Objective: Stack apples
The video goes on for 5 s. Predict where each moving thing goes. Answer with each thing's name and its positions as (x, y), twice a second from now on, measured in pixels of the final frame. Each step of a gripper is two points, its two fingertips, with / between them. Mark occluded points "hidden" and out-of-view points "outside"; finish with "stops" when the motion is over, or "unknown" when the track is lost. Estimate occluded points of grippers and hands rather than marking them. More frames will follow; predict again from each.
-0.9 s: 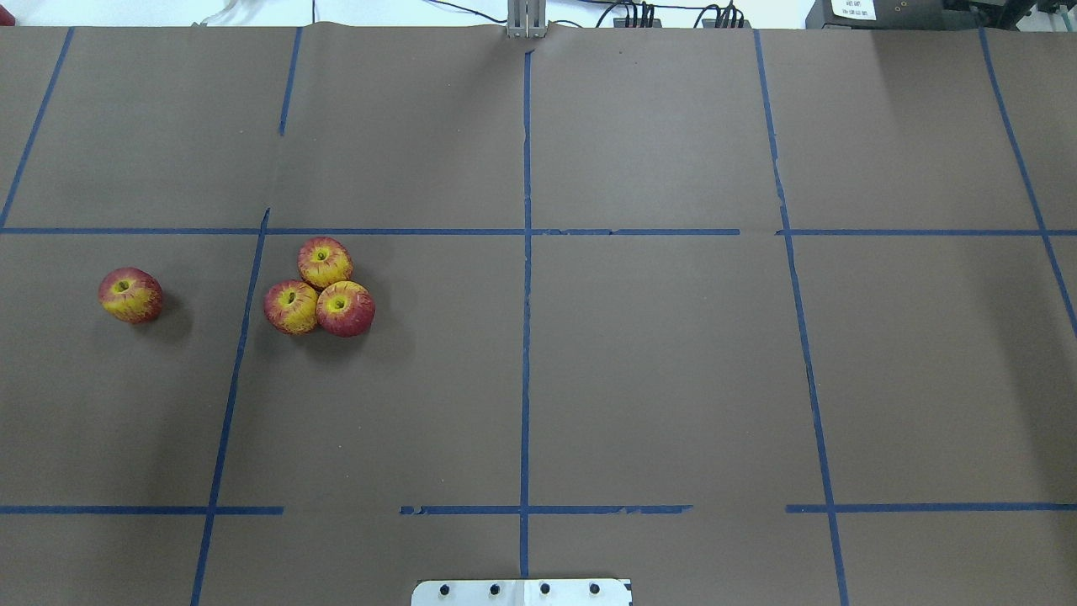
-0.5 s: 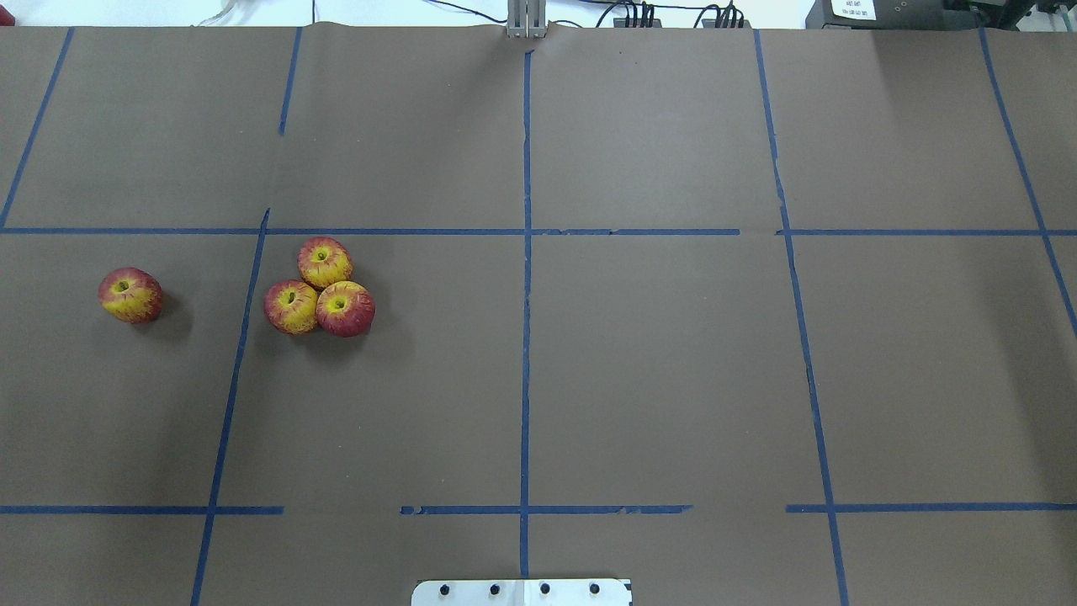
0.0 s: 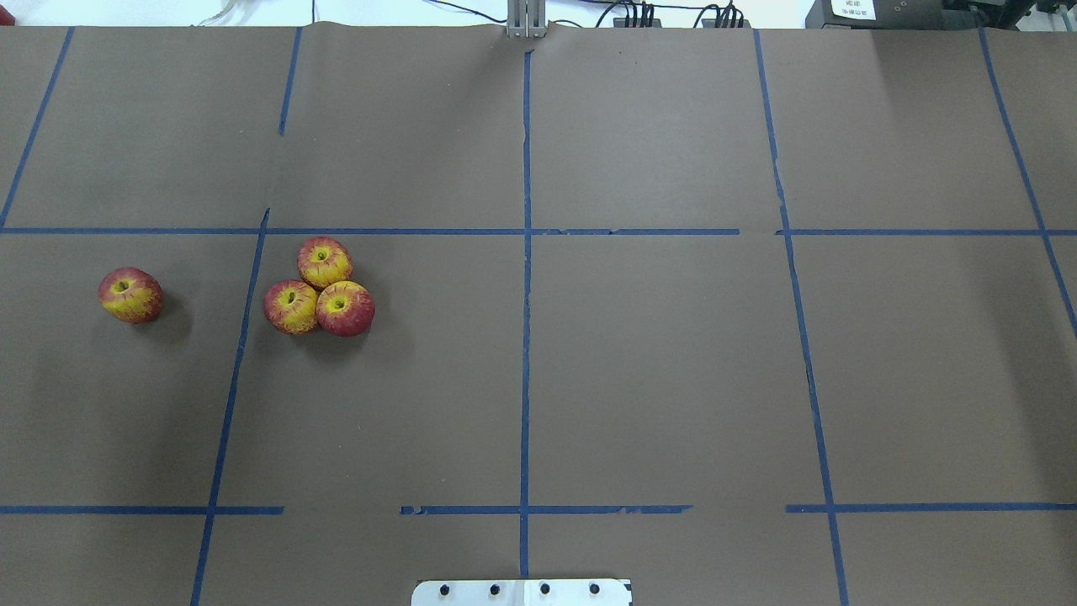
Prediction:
red-yellow apple: (130, 295) (130, 295) (130, 295) (130, 295) (130, 295) (159, 286) (234, 265) (280, 262) (296, 277) (303, 283) (303, 283)
robot's left gripper: outside (35, 243)/(92, 258) (94, 255)/(149, 273) (109, 270)/(163, 287) (107, 282)/(157, 298) (130, 276)/(172, 289) (230, 238)/(278, 243) (273, 265)/(320, 269) (286, 279)/(333, 283) (276, 272)/(338, 277) (162, 186)/(228, 197)

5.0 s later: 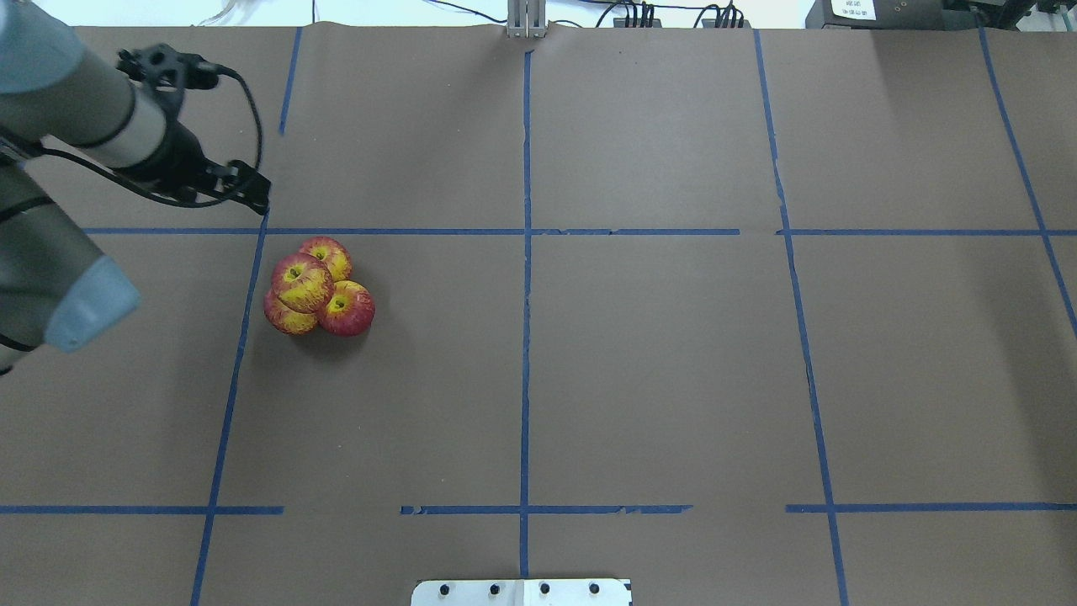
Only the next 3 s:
robot's left gripper: (154, 184)/(221, 195) outside outside outside outside outside outside

